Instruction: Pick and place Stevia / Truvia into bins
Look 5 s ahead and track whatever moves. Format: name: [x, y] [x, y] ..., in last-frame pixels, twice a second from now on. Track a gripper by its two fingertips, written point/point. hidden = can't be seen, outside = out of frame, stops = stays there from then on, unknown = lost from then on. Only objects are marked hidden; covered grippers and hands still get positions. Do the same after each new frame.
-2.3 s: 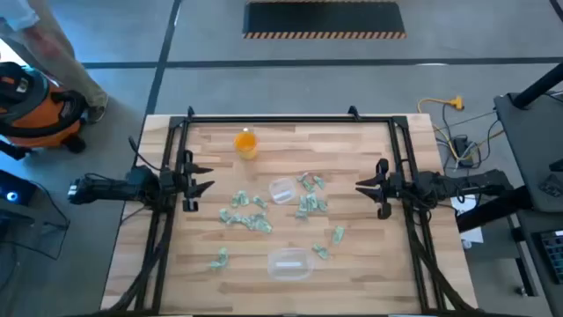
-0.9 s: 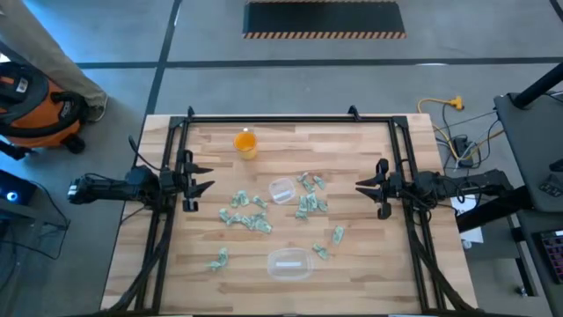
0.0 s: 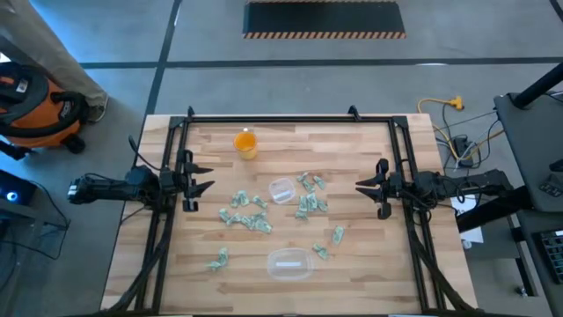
robot's left gripper: [216, 172]/[217, 182] [217, 173]/[217, 182] [220, 174]/[220, 183] [225, 169]/[226, 179] [225, 163]/[226, 173] [245, 175]/[246, 184] [246, 182]/[247, 191] [235, 191]/[235, 199] [222, 209]/[222, 217] [225, 211]/[225, 219] [227, 213]/[227, 214]
robot's right gripper: [355, 188]/[355, 184] [355, 188]/[355, 185] [356, 187]/[356, 183] [368, 181]/[367, 177] [358, 176]/[358, 172] [334, 170]/[335, 166] [325, 182]/[327, 173] [323, 185]/[324, 176] [325, 190]/[325, 182] stops

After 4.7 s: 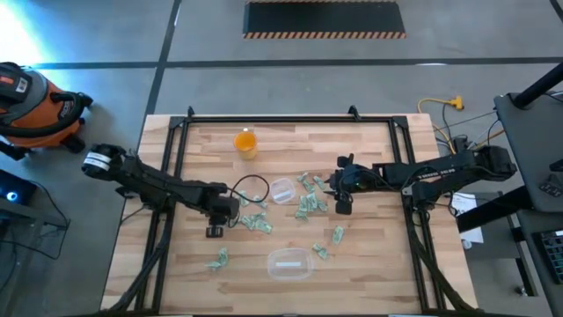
green sweetener packet: hidden hidden hidden [273, 241] [281, 259] stops
robot's left gripper: [225, 213]/[225, 217] [231, 213]/[231, 213] [257, 215]/[257, 215] [276, 245]/[276, 245] [283, 262]/[282, 263] [284, 253]/[281, 261] [274, 232]/[272, 242] [258, 221]/[257, 232] stops
robot's right gripper: [324, 192]/[325, 184] [326, 192]/[326, 185] [325, 191]/[325, 185] [324, 191]/[324, 185] [324, 193]/[324, 187] [324, 193]/[324, 187] [321, 202]/[321, 196] [314, 203]/[314, 197] [314, 204]/[314, 195] [313, 205]/[314, 196] [310, 207]/[310, 197]

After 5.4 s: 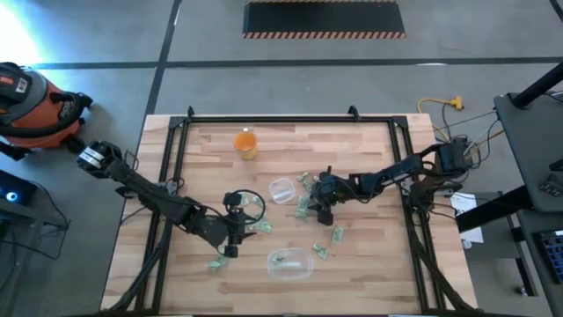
green sweetener packet: [311, 202] [309, 199] [307, 195] [292, 191] [281, 187] [281, 193] stops
green sweetener packet: [248, 223] [248, 223] [248, 223] [248, 223] [248, 223] [248, 223] [248, 223] hidden [256, 225] [271, 250] [282, 265]
robot's left gripper: [256, 220]/[256, 231] [256, 220]/[255, 231] [256, 220]/[255, 231] [256, 220]/[256, 231] [256, 220]/[255, 231] [250, 219]/[250, 230] [246, 213]/[247, 223] [249, 217]/[249, 226] [251, 224]/[251, 224] [272, 251]/[272, 251] [282, 264]/[281, 264]
robot's right gripper: [308, 208]/[309, 199] [308, 202]/[308, 201] [310, 198]/[310, 198] [290, 189]/[290, 189] [283, 189]/[283, 187] [286, 193]/[286, 184] [305, 198]/[304, 190] [324, 196]/[323, 189] [328, 195]/[328, 190] stops

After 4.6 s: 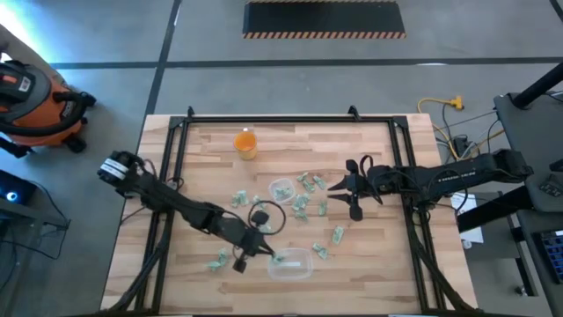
green sweetener packet: [323, 208] [323, 208] [323, 208] [323, 208] [323, 208] [323, 208] [320, 206] [308, 194] [290, 188] [285, 190] [284, 191]
robot's left gripper: [274, 254]/[274, 254] [282, 261]/[282, 261] [284, 252]/[281, 261] [272, 242]/[269, 252] [269, 238]/[266, 248] [268, 238]/[266, 247] [268, 237]/[266, 247] [266, 236]/[264, 246] [254, 232]/[253, 242] [248, 231]/[247, 240] [234, 214]/[236, 223]
robot's right gripper: [328, 196]/[328, 191] [330, 197]/[330, 193] [336, 212]/[335, 206] [335, 220]/[334, 213] [325, 208]/[325, 201] [323, 210]/[323, 200] [321, 203]/[321, 202] [307, 191]/[307, 191] [290, 182]/[290, 182] [282, 185]/[282, 184] [284, 190]/[285, 183]

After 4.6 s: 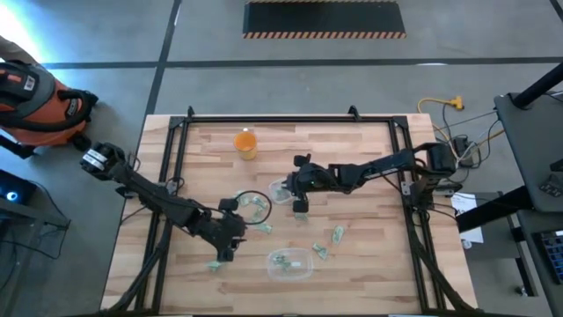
green sweetener packet: hidden hidden hidden [235, 218] [238, 222] [258, 241] [275, 262] [280, 269] stops
robot's left gripper: [247, 229]/[246, 238] [232, 213]/[234, 222] [228, 217]/[231, 225] [228, 221]/[230, 227] [230, 224]/[230, 224] [256, 238]/[256, 238] [271, 260]/[271, 260] [278, 262]/[277, 263] [277, 250]/[273, 260] [268, 235]/[265, 246] [259, 218]/[259, 228]
robot's right gripper: [283, 187]/[283, 184] [285, 191]/[286, 183] [293, 196]/[293, 190] [301, 195]/[301, 190] [308, 197]/[308, 193] [320, 197]/[320, 194] [322, 198]/[322, 195] [322, 198]/[322, 195] [322, 205]/[322, 202] [323, 185]/[325, 179] [320, 190]/[323, 182]

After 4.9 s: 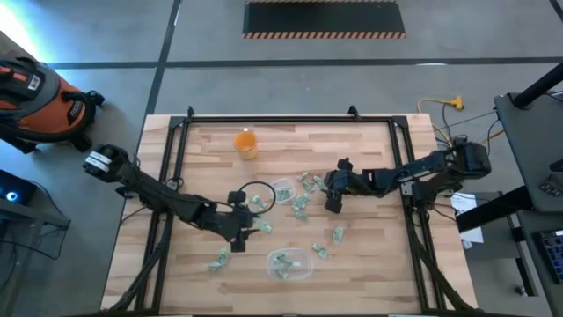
green sweetener packet: [318, 181] [317, 180] [315, 178] [310, 179] [292, 189] [288, 192] stops
robot's left gripper: [259, 218]/[259, 228] [258, 217]/[258, 228] [257, 217]/[258, 228] [257, 217]/[258, 228] [257, 217]/[258, 228] [257, 218]/[258, 229] [256, 219]/[256, 230] [256, 216]/[256, 226] [255, 213]/[257, 223] [253, 214]/[255, 221] [253, 216]/[253, 218]
robot's right gripper: [321, 190]/[324, 182] [317, 188]/[320, 181] [322, 180]/[322, 180] [308, 181]/[308, 181] [294, 193]/[294, 193] [285, 195]/[285, 195] [285, 194]/[285, 188] [287, 194]/[286, 187] [294, 198]/[293, 192] [295, 203]/[294, 198] [296, 203]/[296, 200]

